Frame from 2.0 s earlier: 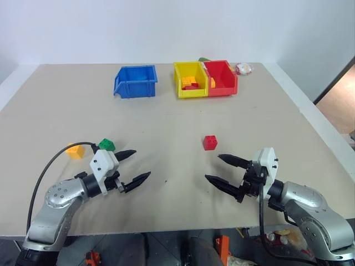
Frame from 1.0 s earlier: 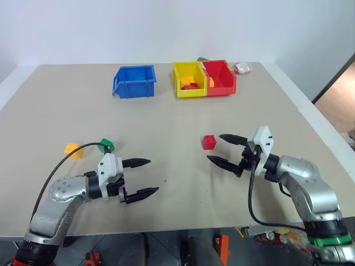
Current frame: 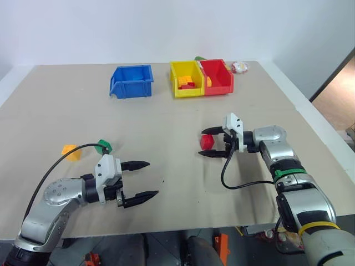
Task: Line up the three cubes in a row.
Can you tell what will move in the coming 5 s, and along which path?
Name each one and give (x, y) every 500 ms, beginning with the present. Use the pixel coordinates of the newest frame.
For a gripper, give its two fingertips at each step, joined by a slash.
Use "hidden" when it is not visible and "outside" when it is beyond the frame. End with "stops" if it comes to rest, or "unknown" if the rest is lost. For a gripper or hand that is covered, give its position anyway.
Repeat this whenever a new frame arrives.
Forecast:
red cube: (207, 142) (207, 145) (198, 150) (186, 163) (190, 164) (193, 164) stops
left gripper: (150, 164)/(159, 191) (149, 162)/(158, 190) (144, 163)/(154, 190) (137, 167)/(149, 193) (139, 167)/(150, 193) (139, 165)/(150, 190) (127, 154)/(142, 175) (115, 143)/(134, 160) (92, 132)/(114, 140) (96, 139)/(115, 146) (102, 145)/(117, 152)
right gripper: (201, 132)/(198, 152) (199, 139)/(197, 148) (188, 145)/(187, 155) (175, 159)/(175, 170) (179, 160)/(180, 171) (182, 158)/(183, 170) (182, 149)/(183, 167) (182, 140)/(183, 165) (180, 132)/(178, 160) (180, 134)/(178, 161) (181, 135)/(180, 163)

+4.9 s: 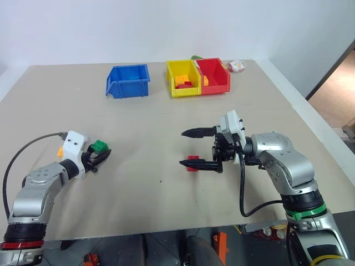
green cube: (100, 148) (130, 157) (156, 161) (165, 165) stops
yellow cube: (67, 154) (67, 154) (67, 154) (67, 154) (66, 154) (65, 154) hidden (67, 155) (64, 154) (63, 155) (89, 152)
left gripper: (95, 144)/(111, 149) (130, 152)/(139, 162) (158, 155)/(163, 168) (167, 158)/(171, 172) (163, 153)/(166, 171) (155, 145)/(157, 170) (107, 137)/(120, 151) (56, 133)/(81, 136) (55, 141)/(81, 142) (59, 149)/(82, 149) (87, 147)/(101, 151)
right gripper: (181, 134)/(179, 162) (182, 138)/(182, 166) (183, 141)/(184, 169) (184, 139)/(184, 168) (184, 140)/(185, 168) (185, 140)/(185, 168) (185, 137)/(185, 165) (185, 134)/(185, 161) stops

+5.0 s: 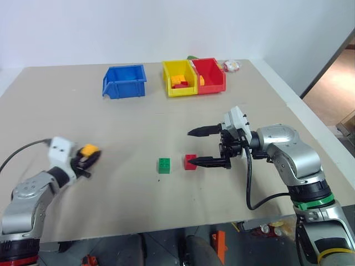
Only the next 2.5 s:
yellow cube: (89, 152) (109, 160) (128, 169) (130, 169) stops
left gripper: (87, 147)/(101, 151) (111, 155)/(119, 163) (135, 164)/(136, 176) (138, 163)/(139, 181) (121, 139)/(128, 157) (107, 122)/(120, 139)
right gripper: (187, 134)/(187, 161) (189, 133)/(189, 160) (191, 132)/(191, 160) (191, 132)/(191, 160) (200, 122)/(195, 147) (206, 114)/(197, 137)

